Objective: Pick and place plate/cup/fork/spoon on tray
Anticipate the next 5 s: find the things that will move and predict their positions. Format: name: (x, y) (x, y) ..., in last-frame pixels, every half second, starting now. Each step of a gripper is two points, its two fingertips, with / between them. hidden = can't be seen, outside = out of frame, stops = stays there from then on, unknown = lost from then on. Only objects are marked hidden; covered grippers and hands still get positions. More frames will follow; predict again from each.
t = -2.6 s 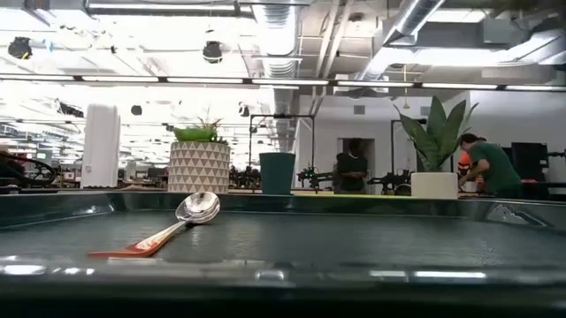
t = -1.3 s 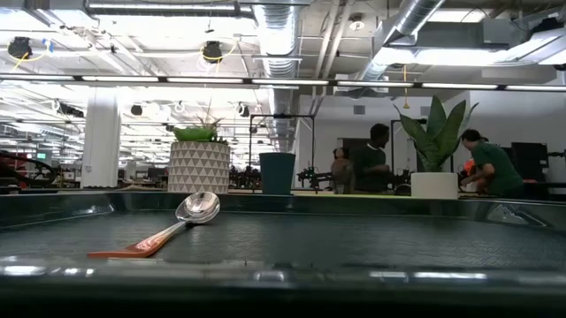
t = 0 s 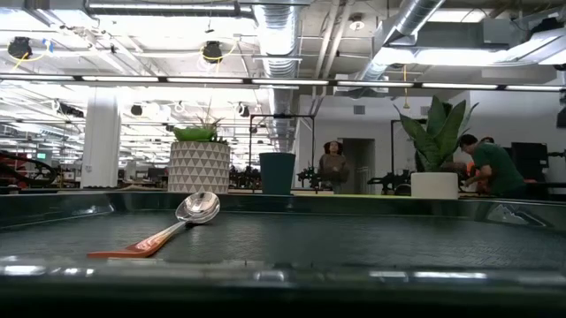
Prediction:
fork with peach handle: hidden hidden hidden hidden (356, 37) (108, 91) (91, 103) (81, 134) (75, 177) (68, 221) (67, 230)
robot's right gripper: outside outside outside (562, 92)/outside (288, 45)/(296, 55) (125, 97)/(137, 107) (109, 106)/(120, 115) (114, 147)/(125, 155) (108, 156)/(124, 167) (90, 144)/(130, 172) (123, 93)/(160, 116)

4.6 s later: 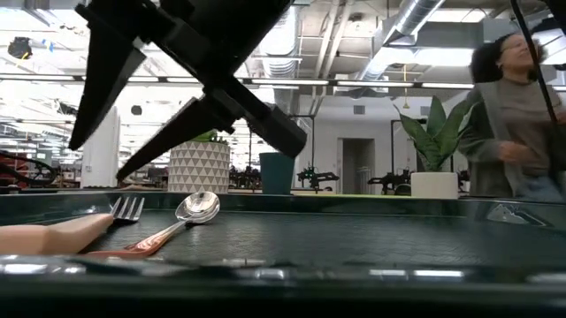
fork with peach handle: (67, 230) (67, 230) (67, 230) (67, 230) (67, 230) (67, 230) (97, 162) (100, 135) (164, 178) (204, 214) (191, 216)
robot's left gripper: outside (24, 133)/(37, 129) (145, 119)/(145, 119) (147, 152)/(149, 149) (147, 177)/(144, 174) (151, 183)/(144, 180) (137, 217)/(124, 218) (126, 218)/(121, 218) (128, 206)/(128, 206) (137, 195)/(137, 195) (113, 181)/(115, 175)
robot's right gripper: (78, 136)/(123, 168) (142, 32)/(168, 53) outside outside outside outside outside outside outside outside outside

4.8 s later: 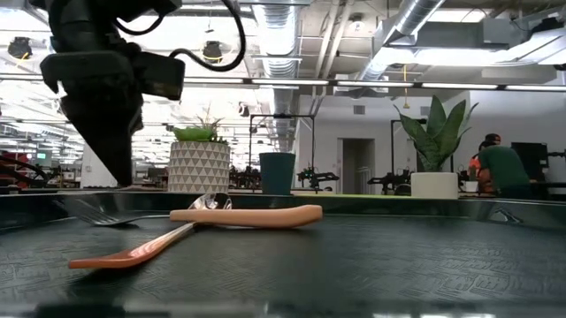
fork with peach handle: (193, 216) (191, 216) (191, 216) (191, 216) (191, 216) (192, 216) (196, 210) (172, 185) (54, 178) (66, 186) (79, 193)
robot's left gripper: (130, 186)/(129, 185) (97, 177)/(82, 162) (154, 149)/(126, 141) (159, 189)/(125, 196) (164, 213)/(136, 219) (163, 225)/(143, 231) (161, 225)/(157, 226) (127, 177)/(125, 177) (114, 144)/(109, 145) (119, 150)/(116, 151) (137, 176)/(135, 177)

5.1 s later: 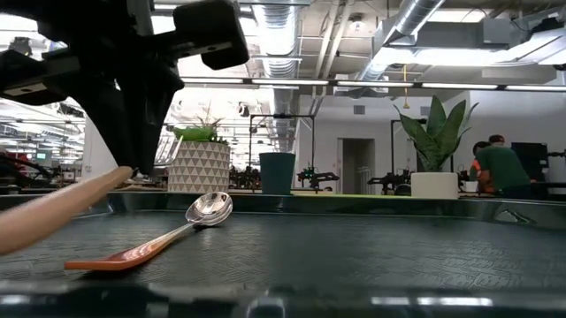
fork with peach handle: (81, 194) (85, 211) (87, 225) (87, 230) stops
lime green plate: (356, 199) (356, 199) (356, 199) (356, 199) (356, 199) (356, 199) (356, 199) (356, 199) (356, 199) (356, 199) (341, 198)
dark teal cup: (277, 176) (277, 176) (277, 176) (277, 176) (277, 176) (277, 176) (277, 176) (277, 176) (277, 176) (277, 176) (260, 175)
robot's left gripper: (141, 176)/(138, 176) (153, 196)/(151, 197) (144, 206)/(139, 206) (153, 204)/(131, 208) (195, 45)/(163, 44) outside outside (106, 27)/outside (100, 45)/(106, 8) stops
robot's right gripper: outside outside outside outside outside outside outside (437, 102)/(461, 114) (408, 167)/(433, 175) (390, 204)/(414, 212) (399, 210)/(405, 212)

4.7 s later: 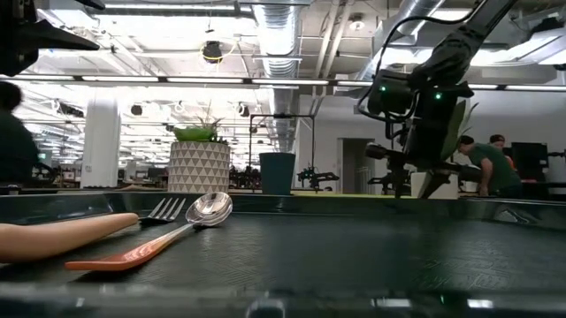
lime green plate: (356, 199) (338, 198) (348, 192) (359, 166) (365, 132) (433, 139) (424, 208) (420, 230) (419, 232) (417, 235) (415, 238)
dark teal cup: (277, 176) (254, 175) stops
robot's right gripper: (396, 210)/(416, 215) (399, 210)/(402, 211) (410, 183)/(411, 184) (410, 138)/(410, 138) (413, 105)/(413, 105) (507, 94)/(507, 95) (561, 148)/(563, 150) outside outside (561, 197)/outside (562, 197)/outside

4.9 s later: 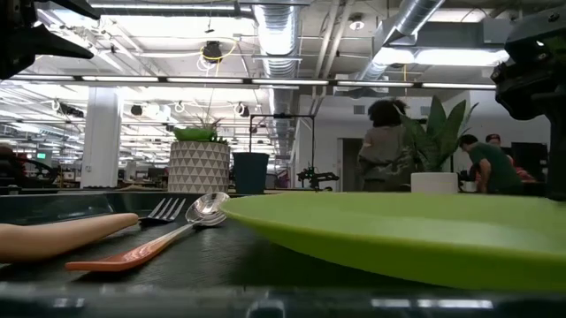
dark teal cup: (250, 175) (250, 175) (250, 175) (250, 175) (250, 175) (250, 175) (255, 174) (258, 174) (261, 175) (271, 172) (287, 160)
robot's left gripper: (93, 54)/(99, 19) (93, 54)/(99, 19) (81, 66)/(88, 33) (77, 71)/(85, 38) stops
robot's right gripper: (562, 197)/outside (551, 186)/(562, 196) (479, 92)/(486, 103) (332, 4)/(337, 14) (280, 81)/(299, 95) (257, 126)/(277, 136) (248, 145)/(269, 152) (264, 140)/(285, 145) (267, 147)/(286, 153) (272, 168)/(284, 170) (305, 138)/(305, 138)

